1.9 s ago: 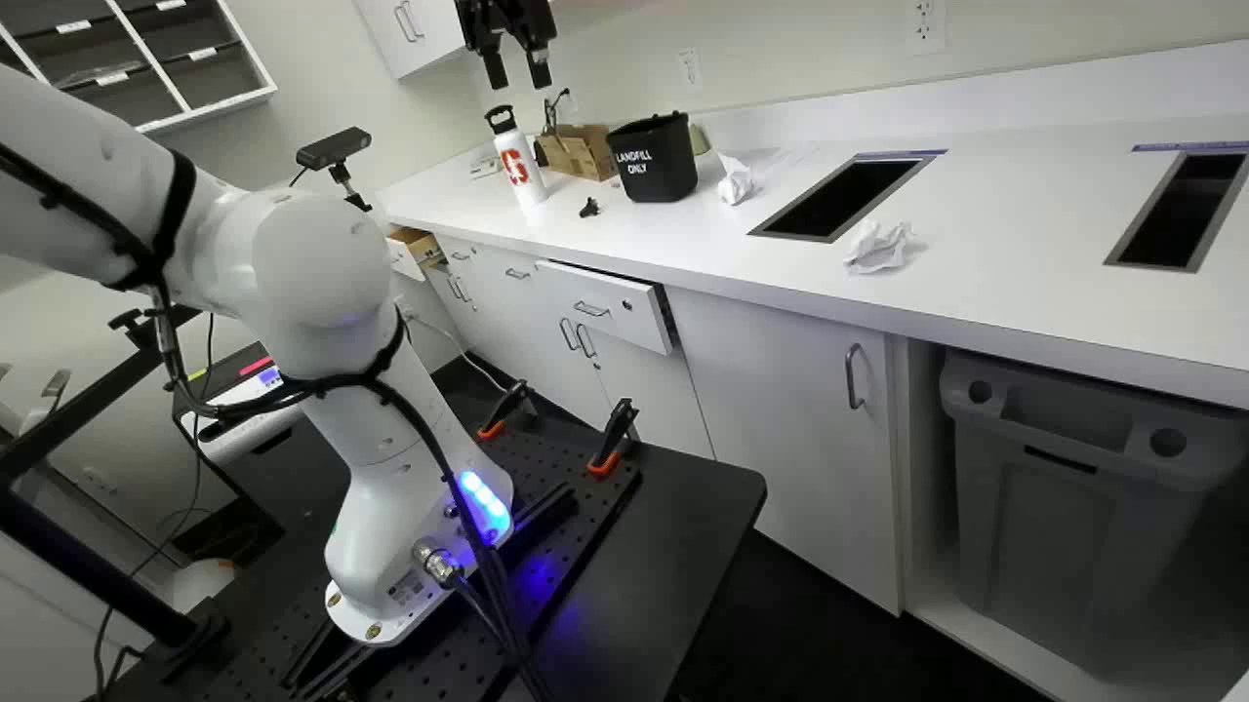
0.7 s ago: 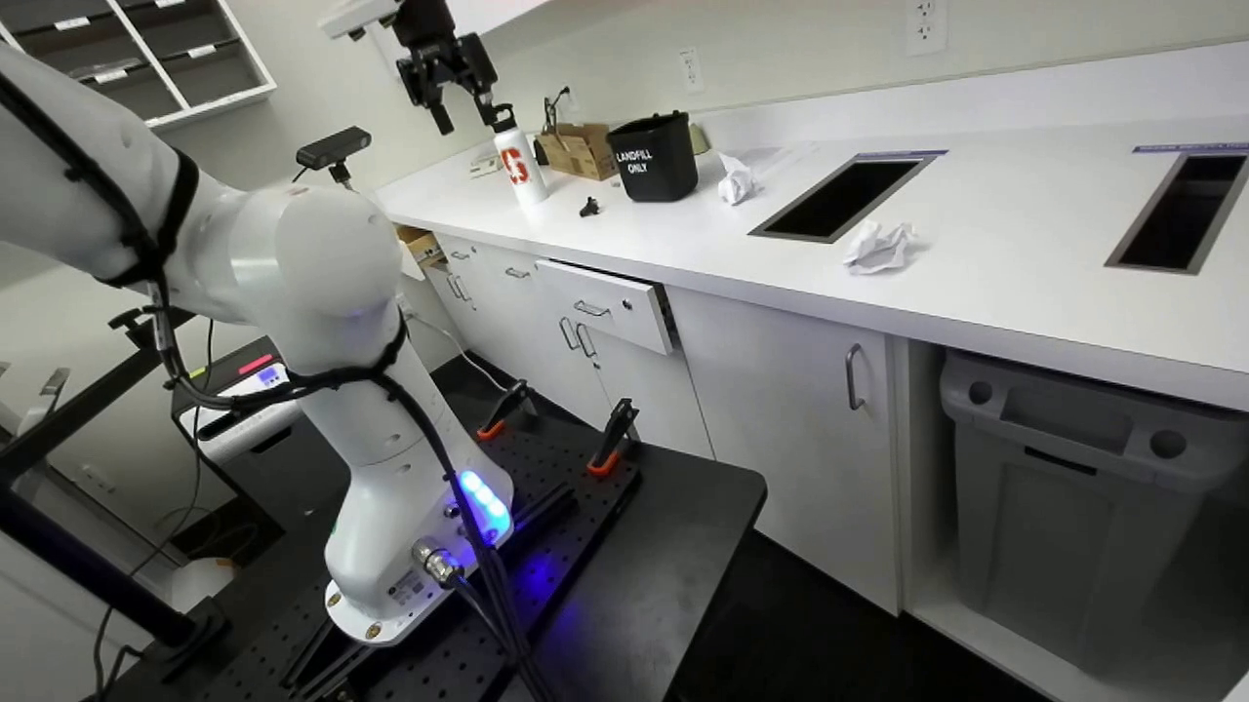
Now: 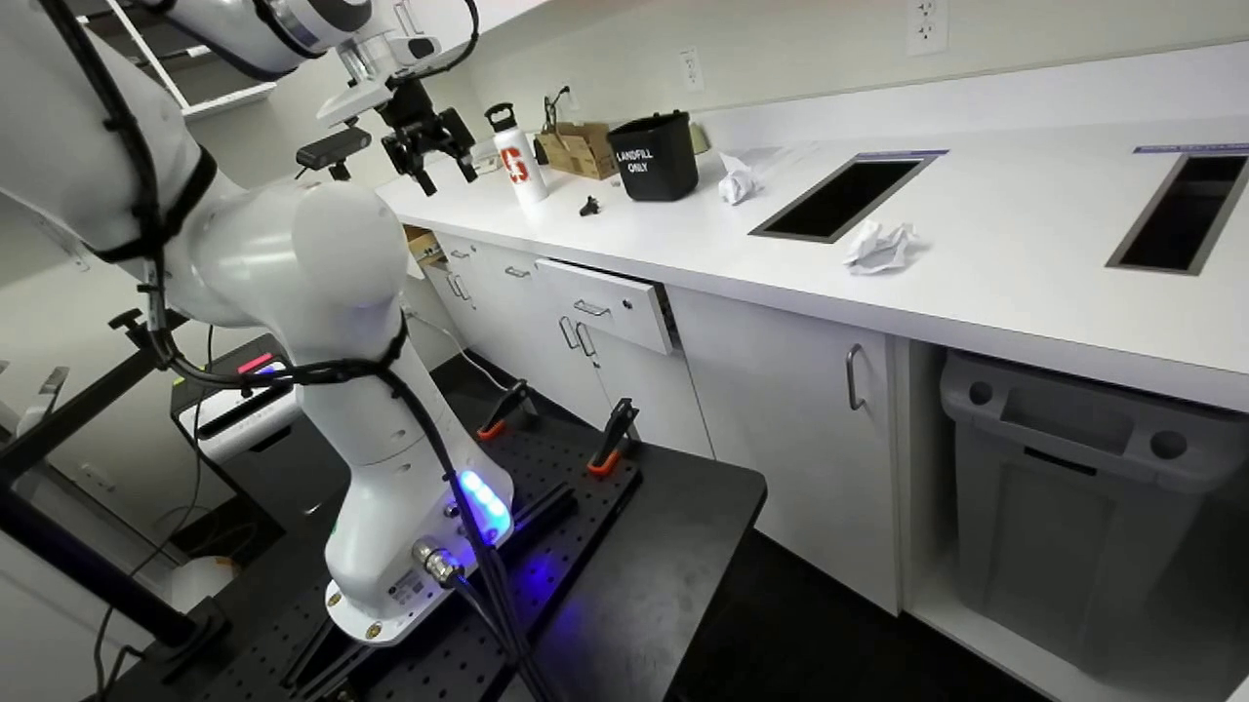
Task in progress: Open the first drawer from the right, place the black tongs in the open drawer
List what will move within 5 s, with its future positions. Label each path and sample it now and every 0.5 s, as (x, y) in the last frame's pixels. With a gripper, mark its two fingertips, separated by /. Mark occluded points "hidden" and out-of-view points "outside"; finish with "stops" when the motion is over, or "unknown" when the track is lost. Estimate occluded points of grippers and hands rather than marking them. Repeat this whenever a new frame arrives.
gripper: (473, 181)/(435, 194) (481, 188)/(444, 207) (489, 226)/(464, 254) (495, 261)/(474, 286) (497, 258)/(477, 284) (497, 274)/(490, 306) (517, 309)/(516, 337) (548, 315)/(548, 341) (555, 301)/(559, 328) (554, 294)/(564, 323) (557, 288)/(570, 320)

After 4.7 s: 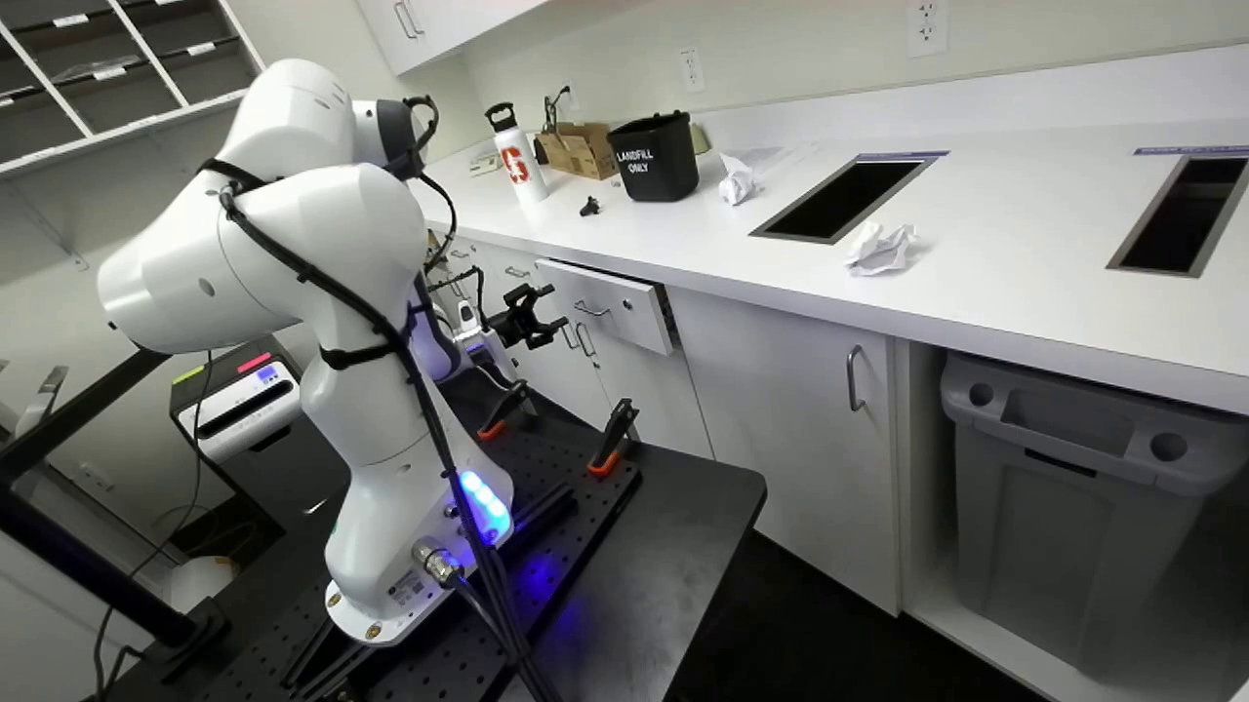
white drawer with metal handle: (607, 304) (607, 304) (607, 304) (607, 304) (607, 304) (606, 305) (603, 307) (588, 315) (573, 324) stops
gripper: (554, 291)/(566, 321) (561, 289)/(575, 321) (577, 298)/(590, 328) (580, 296)/(592, 325) (584, 297)/(593, 316) (588, 304)/(590, 307) (582, 307)/(584, 311) (547, 331)/(549, 335) (519, 350)/(521, 354) (508, 345)/(515, 357) (511, 333)/(514, 364)

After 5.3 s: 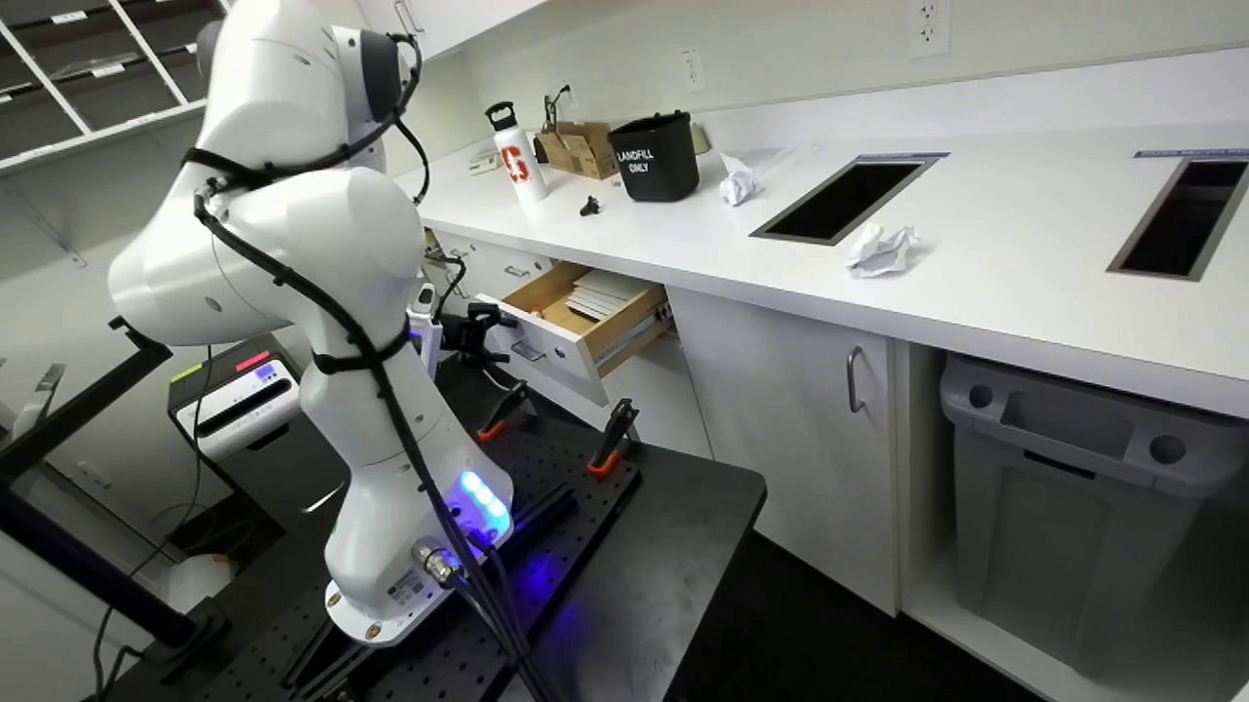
gripper: (518, 327)/(509, 359) (516, 313)/(494, 342) (511, 295)/(487, 323) (518, 295)/(495, 321) (543, 249)/(521, 271) (544, 201)/(522, 218) (546, 199)/(524, 213) (549, 195)/(534, 204) (557, 204)/(548, 199) (561, 207)/(552, 197) (566, 209)/(559, 197)

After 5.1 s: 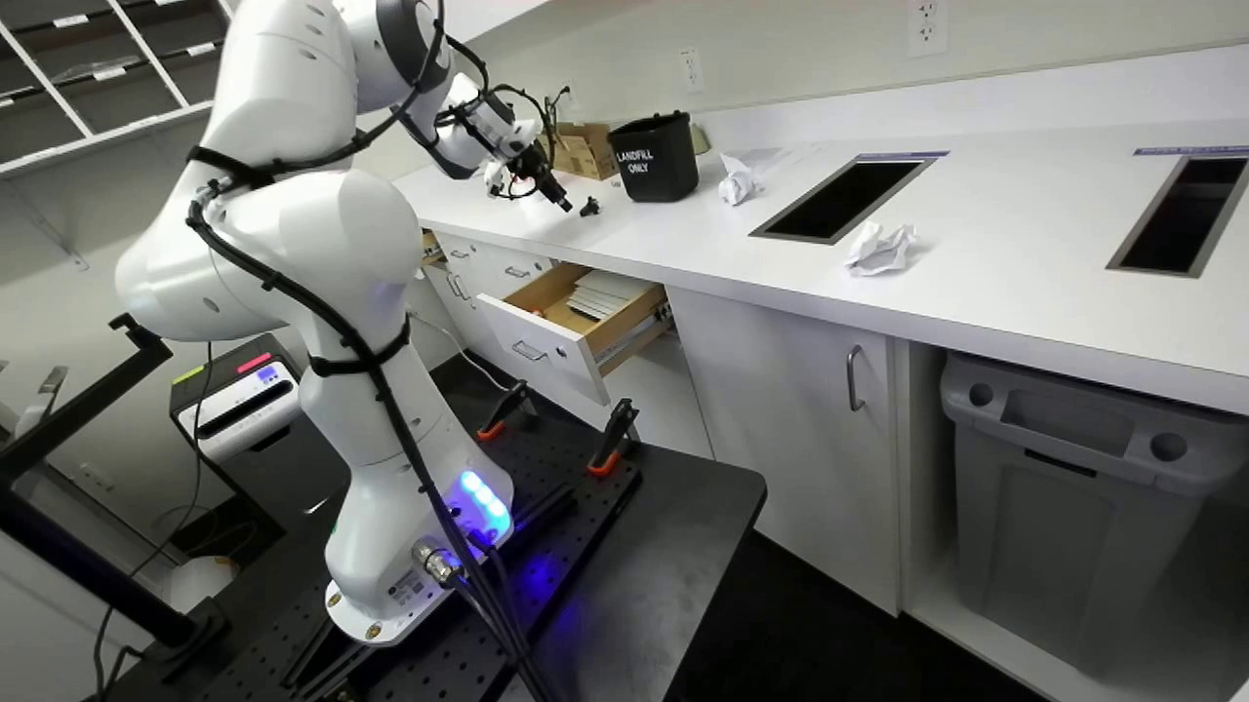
small black tongs: (589, 207) (589, 207) (589, 207) (589, 207) (589, 207) (584, 205) (571, 211) (559, 224) (557, 246) (554, 268) (562, 294)
gripper: (569, 208)/(563, 195) (580, 213)/(573, 198) (588, 215)/(581, 199) (591, 211)/(587, 204) (590, 210)/(587, 204) (582, 210)/(580, 205) (570, 215)/(569, 210) (558, 222)/(558, 217) (561, 235)/(562, 230) (552, 273)/(556, 267) (558, 306)/(564, 298)

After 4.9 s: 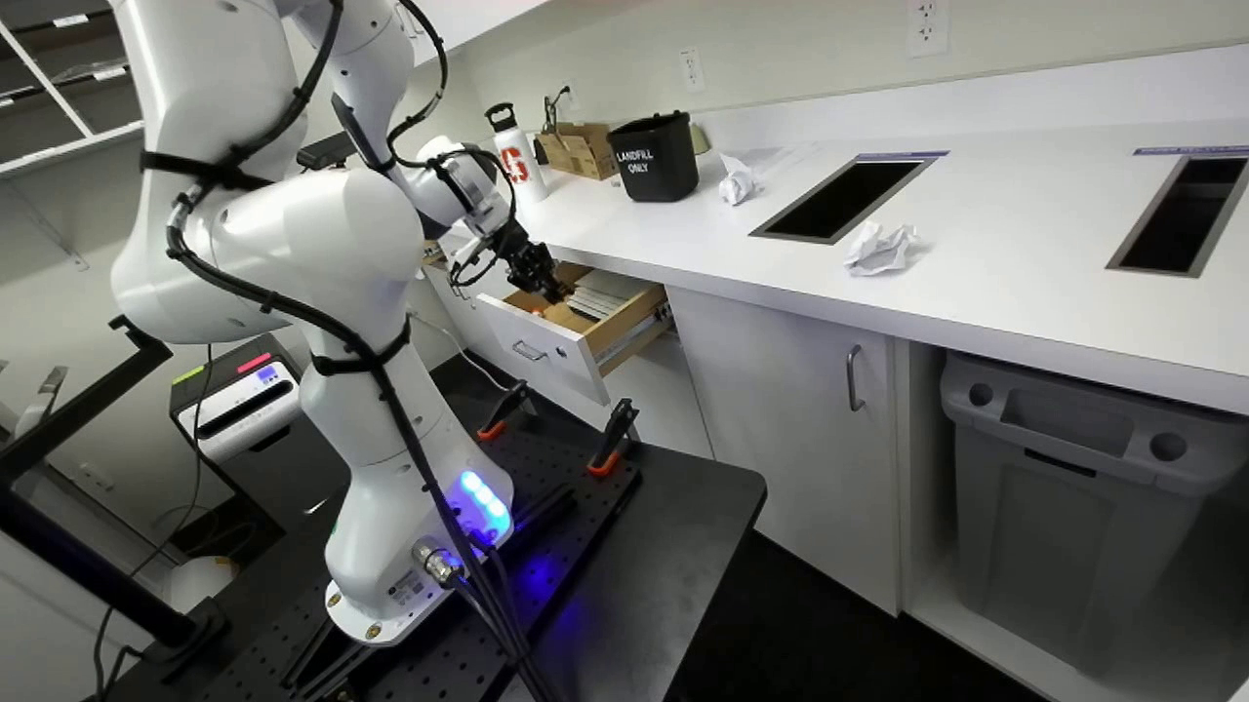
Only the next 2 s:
gripper: (554, 300)/(559, 292) (569, 307)/(575, 298) (573, 318)/(583, 303) (566, 310)/(581, 284) (557, 268)/(568, 243)

